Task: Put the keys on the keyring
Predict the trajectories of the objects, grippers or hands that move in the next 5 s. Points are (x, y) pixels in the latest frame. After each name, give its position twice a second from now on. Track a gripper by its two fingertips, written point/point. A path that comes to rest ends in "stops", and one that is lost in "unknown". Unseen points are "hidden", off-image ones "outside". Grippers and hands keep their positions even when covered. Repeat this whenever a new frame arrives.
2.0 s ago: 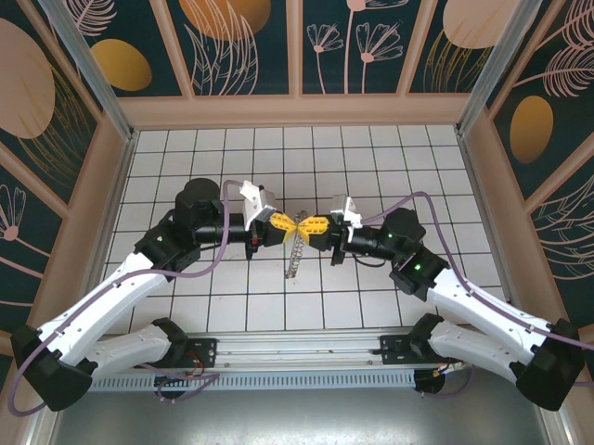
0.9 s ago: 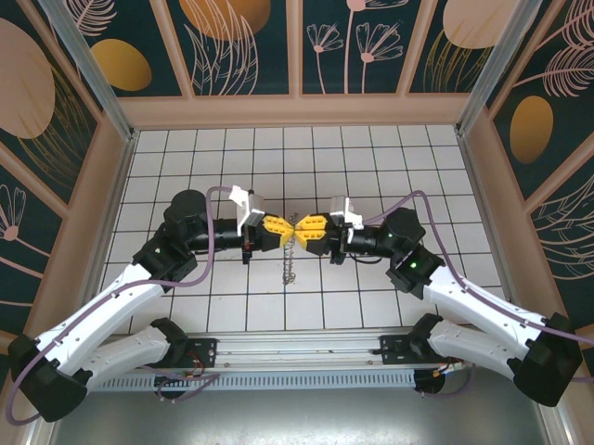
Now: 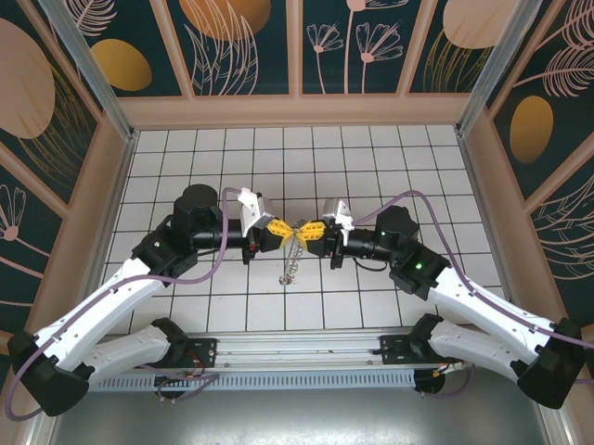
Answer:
robot's right gripper: (298, 235)/(298, 233) (298, 233)/(298, 232) (298, 235)/(298, 235) (297, 238)/(298, 231) (300, 233)/(303, 225) (296, 233)/(298, 227) (296, 233)/(296, 232) (296, 238)/(296, 237) (296, 242)/(297, 230) (320, 221)/(331, 203) (388, 201)/(407, 207)

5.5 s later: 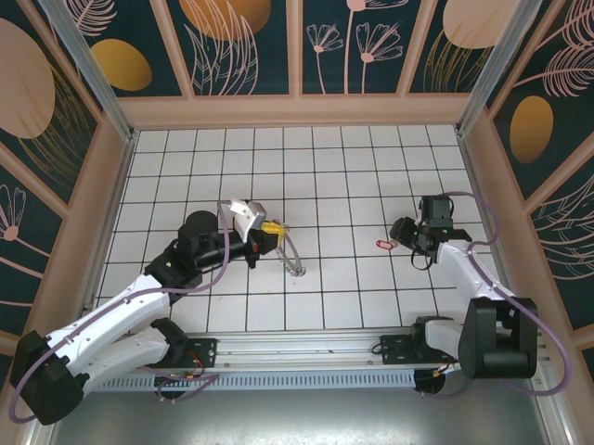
key with red tag: (389, 245) (389, 245) (389, 245) (389, 245) (389, 245) (390, 245) (390, 245) (390, 245) (390, 245) (382, 243) (342, 235)
robot's right gripper: (396, 231)/(408, 238) (394, 240)/(404, 246) (392, 244)/(399, 249) (394, 245)/(396, 246) (393, 244)/(396, 246) (394, 244)/(396, 245) (395, 243)/(398, 245) (395, 243)/(398, 245) (395, 244)/(397, 246) (396, 243)/(396, 243) (358, 212)/(359, 212)

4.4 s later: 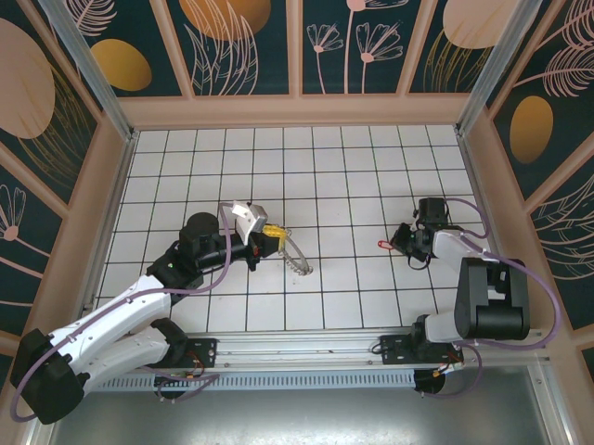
large metal keyring with small rings: (292, 250) (291, 247) (291, 243) stops
key with red tag: (390, 245) (350, 237) (311, 229) (302, 228) (294, 227) stops
robot's left gripper: (286, 234)/(286, 234) (286, 232)/(286, 232) (285, 222)/(285, 222) stops
robot's right gripper: (396, 244)/(396, 244) (374, 216)/(375, 216) (314, 220)/(315, 220) (300, 224)/(300, 223) (296, 221)/(296, 220) stops

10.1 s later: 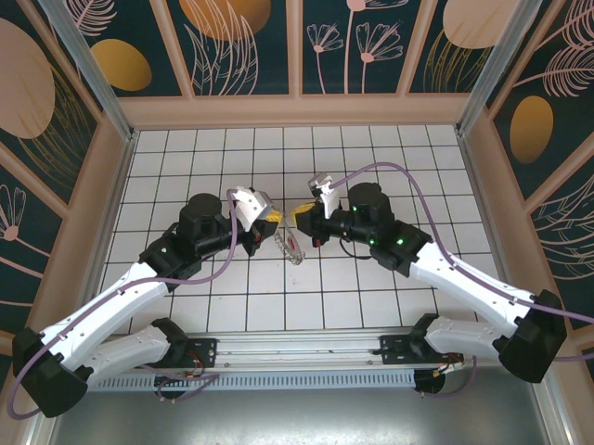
large metal keyring with small rings: (288, 237) (282, 237) (260, 243) (245, 249) (241, 252) (241, 255) (239, 256) (244, 256) (250, 255) stops
key with red tag: (290, 240) (285, 238) (279, 231) (278, 230) (278, 230) (278, 230) hidden (321, 247) stops
robot's left gripper: (281, 216)/(281, 217) (277, 214)/(277, 214) (253, 223)/(253, 224) (233, 234)/(233, 234) (229, 240)/(229, 240) (229, 241)/(229, 241) (229, 241)/(229, 241) (234, 242)/(234, 242) (239, 240)/(239, 240) stops
robot's right gripper: (292, 215)/(292, 214) (309, 210)/(317, 205) (297, 217)/(311, 214) (268, 235)/(277, 230) (272, 233)/(280, 229) (270, 230)/(277, 225) (278, 227)/(282, 225) (311, 246)/(316, 243) (310, 237)/(320, 233) (313, 240)/(322, 237) (316, 241)/(322, 239)

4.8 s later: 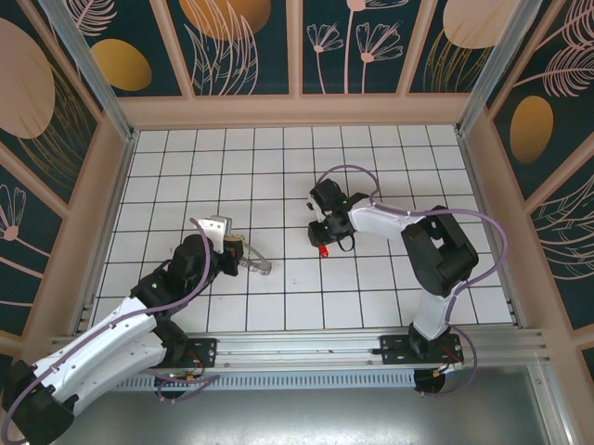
large metal keyring with small rings: (250, 255) (251, 256) (252, 256) (262, 253) (272, 250) (279, 248) (284, 247) stops
key with red tag: (321, 246) (321, 246) (320, 248) (313, 243) (306, 238) (299, 237) (292, 236) (287, 232) (285, 230) stops
robot's left gripper: (240, 240)/(241, 240) (242, 241)/(242, 241) (242, 241)/(242, 241) (243, 241)/(243, 241) (259, 238)/(259, 238) (273, 227)/(273, 227) (279, 227)/(279, 228) stops
robot's right gripper: (316, 239)/(324, 236) (316, 241)/(321, 240) (318, 240)/(319, 240) (320, 240)/(321, 239) (311, 227)/(311, 226) (300, 231)/(300, 230) (290, 232)/(291, 232) (287, 226)/(288, 225) (287, 225)/(287, 224) (287, 222)/(288, 222) (288, 218)/(288, 218)

